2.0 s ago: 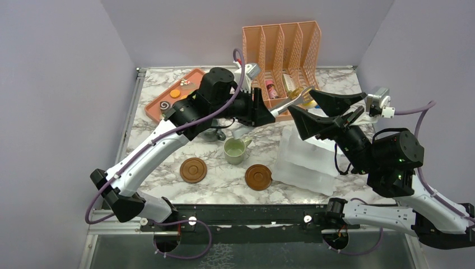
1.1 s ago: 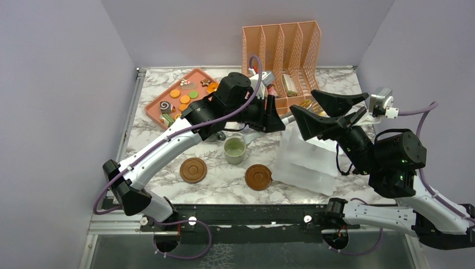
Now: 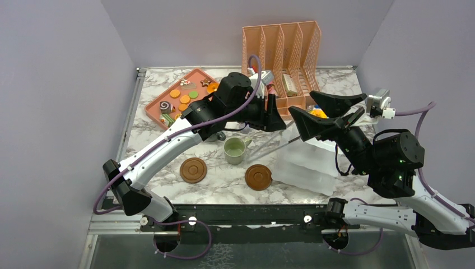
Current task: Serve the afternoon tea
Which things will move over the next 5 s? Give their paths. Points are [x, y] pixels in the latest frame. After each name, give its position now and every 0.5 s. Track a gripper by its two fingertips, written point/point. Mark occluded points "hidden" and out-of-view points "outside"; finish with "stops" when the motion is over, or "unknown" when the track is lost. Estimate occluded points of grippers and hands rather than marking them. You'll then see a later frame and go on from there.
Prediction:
metal serving tongs: [273, 144] [267, 145] [263, 144] [264, 144] [264, 144] [263, 143] [263, 134] [253, 117] [179, 121] [148, 147] [149, 153]
robot's left gripper: [277, 124]/[286, 126] [269, 117]/[280, 120] [247, 127]/[257, 131] [258, 136]/[266, 140] [259, 142]/[267, 146] [262, 141]/[265, 142] [262, 131]/[266, 133] [247, 116]/[252, 117] [171, 118]/[175, 117] [142, 145]/[146, 143] [139, 154]/[143, 153]
robot's right gripper: [289, 106]/[309, 91] [286, 109]/[305, 94] [277, 119]/[295, 106] [290, 117]/[308, 103] [296, 116]/[313, 102] [291, 119]/[308, 105] [286, 120]/[303, 106] [280, 121]/[297, 107] [280, 122]/[297, 107] [282, 124]/[300, 108] [284, 124]/[302, 107]

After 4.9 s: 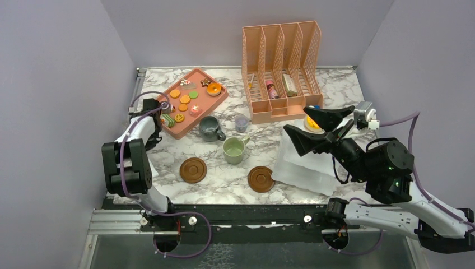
robot's left gripper: [138, 152]/[142, 151] [146, 154]/[153, 152] [149, 144]/[162, 138] [148, 158]/[166, 146] [150, 154]/[164, 146] [150, 153]/[162, 147] stops

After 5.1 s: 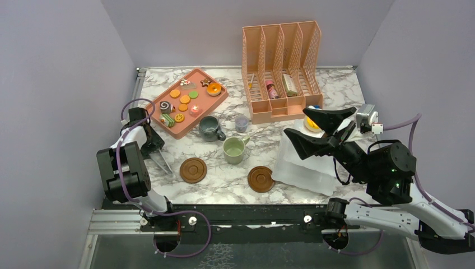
metal serving tongs: [155, 154] [155, 154] [156, 155] [155, 148] [156, 147] [156, 151] [157, 157] [157, 158] [157, 158] [154, 150] [150, 138]
robot's left gripper: [149, 156]/[159, 148] [149, 157]/[161, 148] [151, 158]/[160, 150] [148, 146]/[158, 139] [151, 143]/[160, 137] [152, 154]/[160, 148] [151, 160]/[162, 151] [152, 163]/[163, 154] [154, 162]/[163, 155] [152, 157]/[161, 151] [151, 142]/[159, 137]
robot's right gripper: [285, 128]/[302, 108] [280, 129]/[297, 109] [281, 128]/[297, 109] [274, 131]/[290, 111] [252, 137]/[266, 117] [255, 137]/[269, 117] [262, 135]/[276, 115] [265, 136]/[279, 115] [265, 136]/[279, 115] [266, 135]/[280, 115] [258, 136]/[272, 117]

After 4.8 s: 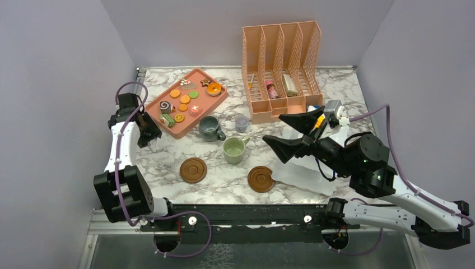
metal serving tongs: [151, 141] [150, 134] [155, 117] [160, 109] [161, 108] [162, 108] [163, 107] [163, 108] [164, 107] [164, 105] [175, 98]
chocolate swirl roll cake: [165, 107] [165, 107] [165, 107] [165, 107] hidden hidden hidden hidden hidden [170, 104] [186, 96]
robot's left gripper: [150, 143]/[159, 137] [149, 140]/[157, 135] [149, 124]/[157, 120] [156, 120]/[164, 116] [157, 117]/[166, 114] [159, 115]/[168, 113] [158, 116]/[168, 113] [158, 117]/[169, 115] [160, 118]/[169, 115] [161, 117]/[169, 115] [164, 112]/[172, 110]
robot's right gripper: [263, 136]/[277, 116] [256, 137]/[271, 117] [254, 137]/[269, 117] [248, 137]/[263, 118] [245, 135]/[261, 116] [245, 134]/[262, 115] [245, 133]/[262, 114] [246, 133]/[262, 114] [247, 132]/[264, 113] [248, 132]/[265, 113] [251, 129]/[268, 110]

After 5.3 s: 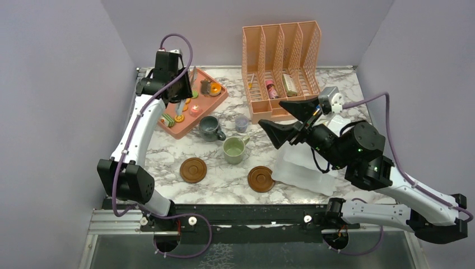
metal serving tongs: [186, 91] [217, 91] [214, 99] [213, 103] [215, 105] [216, 107] stops
chocolate swirl roll cake: [205, 88] [222, 106] [223, 106] [224, 106] [224, 106] stops
robot's left gripper: [183, 95]/[190, 93] [211, 94]/[219, 93] [206, 108]/[214, 109] [207, 113]/[216, 114] [209, 114]/[217, 116] [211, 115]/[219, 117] stops
robot's right gripper: [260, 120]/[279, 102] [277, 112]/[296, 94] [272, 119]/[290, 101] stops

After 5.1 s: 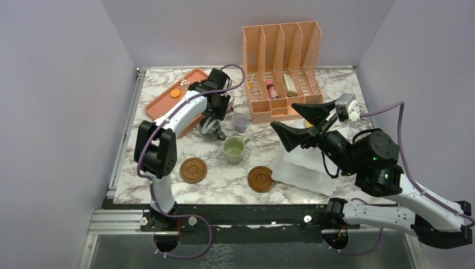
metal serving tongs: [219, 108] [217, 105] [215, 102] [213, 99] [219, 91] [245, 89] [277, 106] [298, 128] [303, 134] [308, 140] [310, 143]
chocolate swirl roll cake: [227, 107] [226, 107] [225, 107] [223, 105] [234, 86] [269, 73] [309, 88] [335, 108] hidden hidden hidden
robot's left gripper: [212, 117]/[220, 119] [209, 114]/[218, 117] [206, 114]/[215, 117] [208, 115]/[214, 117] [211, 97]/[218, 98] [247, 95]/[253, 95] [276, 104]/[282, 107] [300, 132]/[306, 136] [310, 144]/[316, 148] [311, 146]/[317, 150] [307, 145]/[314, 148]
robot's right gripper: [272, 121]/[291, 103] [272, 121]/[291, 103] [273, 122]/[291, 104] [269, 123]/[287, 104] [273, 117]/[291, 98] [289, 110]/[307, 90] [295, 108]/[312, 88] [311, 103]/[327, 82] [313, 103]/[328, 82] stops

